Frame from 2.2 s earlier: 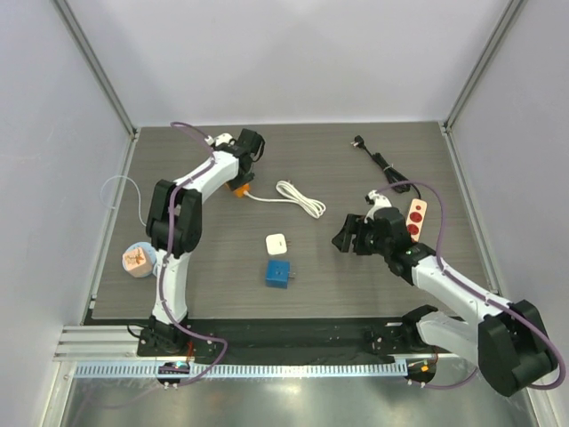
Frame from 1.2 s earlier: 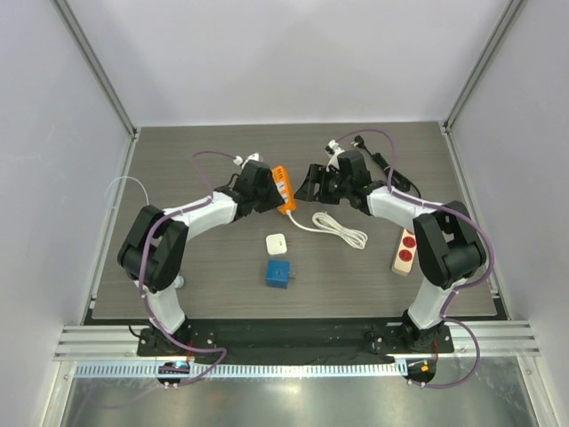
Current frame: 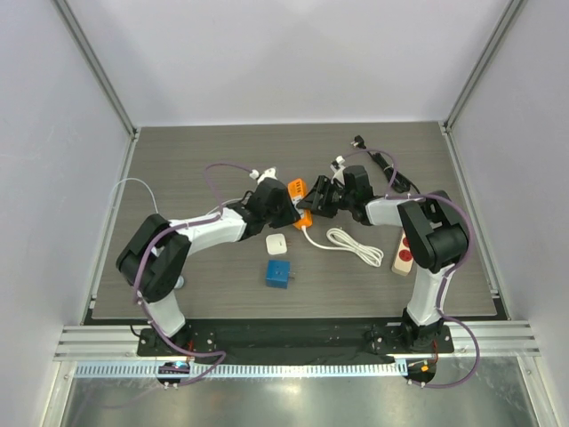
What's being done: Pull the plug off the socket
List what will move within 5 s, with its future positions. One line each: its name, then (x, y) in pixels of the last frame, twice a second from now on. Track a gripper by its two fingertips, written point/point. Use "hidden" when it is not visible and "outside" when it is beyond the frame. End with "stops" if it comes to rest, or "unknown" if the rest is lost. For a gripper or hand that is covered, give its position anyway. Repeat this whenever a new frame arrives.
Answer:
orange power strip: (300, 204) (305, 203) (324, 200) (345, 195) (351, 196) (355, 197) stops
light blue charger with white cable: hidden hidden hidden (282, 223) (288, 226) (287, 225) (286, 226) (286, 226) (286, 226) (287, 224) (296, 223)
robot's left gripper: (292, 218)/(299, 216) (292, 212)/(299, 210) (287, 212)/(294, 211) (286, 225)/(292, 222) (284, 227)/(298, 221) (270, 223)/(289, 217) (201, 234)/(228, 219) (182, 246)/(198, 222) (188, 241)/(196, 225) (218, 201)/(218, 201) (273, 189)/(273, 189)
robot's right gripper: (297, 206)/(307, 211) (300, 209)/(307, 212) (325, 205)/(332, 208) (343, 199)/(351, 203) (349, 199)/(357, 203) (352, 199)/(370, 204) (332, 200)/(355, 202) (332, 217)/(355, 218) (333, 212)/(356, 213) (334, 214)/(357, 214) (337, 210)/(361, 211)

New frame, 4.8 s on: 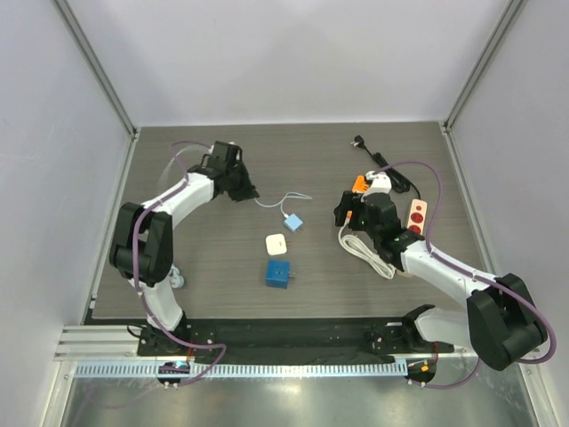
light blue charger with white cable: (293, 222) (301, 225) (301, 225) (301, 225) (300, 226) (289, 229) (284, 231) stops
robot's left gripper: (258, 195)/(258, 195) (287, 196)/(293, 194) (248, 195)/(274, 187) (227, 222)/(254, 214) (221, 241)/(246, 233) (203, 249)/(230, 237) (179, 255)/(204, 231) (144, 257)/(162, 227) (115, 293)/(125, 260) (125, 289)/(132, 257) (131, 279)/(135, 248)
robot's right gripper: (336, 210)/(360, 211) (337, 210)/(361, 211) (338, 210)/(362, 212) (321, 219)/(342, 219) (290, 220)/(307, 220) (259, 221)/(273, 219) (277, 209)/(304, 204) (314, 239)/(342, 233) (310, 232)/(338, 226) stops

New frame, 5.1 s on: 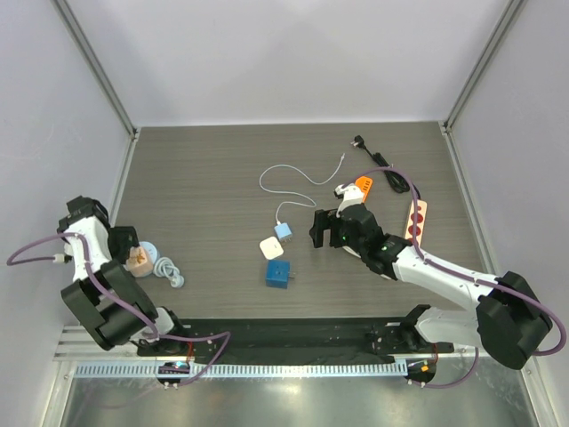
pink cube plug: (138, 261) (139, 261) (153, 245) (182, 228) (194, 224) (195, 224) (196, 224) (196, 224) (195, 220) stops
round light blue socket: (142, 257) (143, 256) (164, 240) (196, 225) (205, 225) (207, 225) (208, 225) (209, 224) (210, 218) (211, 213) (211, 213)
robot's left gripper: (133, 279)/(136, 248) (132, 273)/(135, 249) (146, 255)/(153, 236) (171, 231)/(185, 217) (179, 214)/(207, 201) (185, 223)/(212, 210) (186, 227)/(211, 215) (190, 229)/(207, 221) (189, 223)/(206, 214) stops
robot's right gripper: (311, 231)/(339, 225) (311, 231)/(339, 225) (311, 230)/(339, 225) (311, 230)/(339, 224) (309, 232)/(336, 226) (275, 225)/(300, 222) (242, 219)/(266, 219) (218, 215)/(239, 217) (214, 223)/(234, 229) (211, 219)/(226, 227) (212, 213)/(223, 220)

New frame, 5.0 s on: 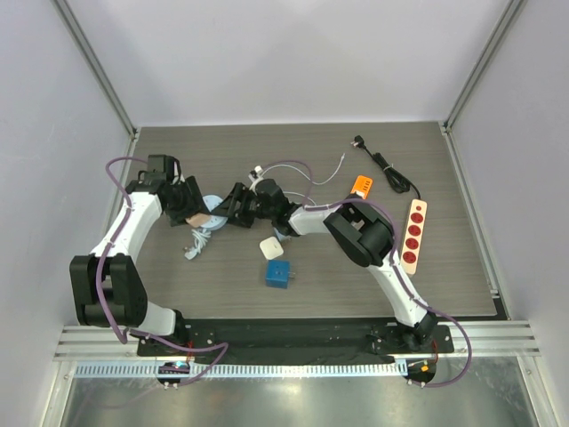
pink cube plug: (196, 216) (195, 218) (189, 220) (182, 219) (178, 214) (177, 213) (184, 211) (213, 203) (247, 188) (259, 192) (265, 196)
round light blue socket: (212, 213) (209, 214) (205, 217) (198, 218) (197, 222) (200, 226) stops
robot's left gripper: (191, 221)/(208, 212) (190, 223)/(207, 214) (184, 224)/(201, 215) (173, 219)/(190, 209) (171, 217)/(188, 207) (170, 217)/(186, 207) (172, 217)/(189, 206) (218, 223)/(233, 215) (244, 195)/(256, 184) (260, 202)/(270, 190) (259, 201)/(275, 183)
robot's right gripper: (212, 214)/(224, 221) (211, 216)/(216, 220) (206, 219)/(212, 222) (203, 224)/(210, 227) (199, 224)/(206, 227) (195, 227)/(217, 229) (216, 225)/(242, 224) (297, 230)/(325, 230) (333, 230)/(359, 234) (331, 234)/(358, 239) (324, 233)/(349, 238)

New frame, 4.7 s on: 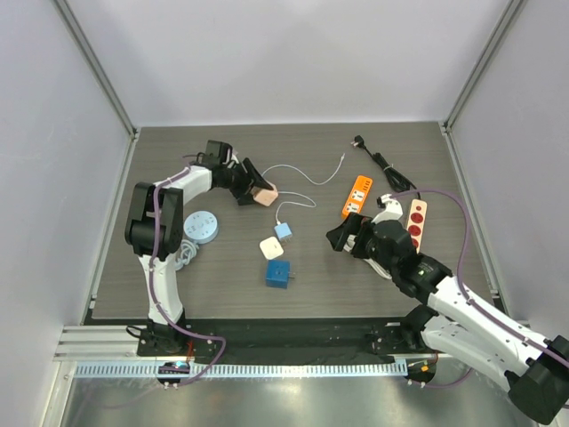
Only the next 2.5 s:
pink cube plug: (265, 194) (264, 198) (261, 201) stops
robot's left gripper: (262, 200)/(272, 189) (256, 195)/(272, 176) (229, 183)/(247, 164) (253, 207)/(276, 194) (252, 268)/(261, 263) (251, 265)/(253, 264)
robot's right gripper: (328, 233)/(354, 238) (323, 233)/(348, 238) (325, 235)/(349, 241) (336, 240)/(357, 251) (342, 241)/(355, 253) (336, 248)/(350, 260)

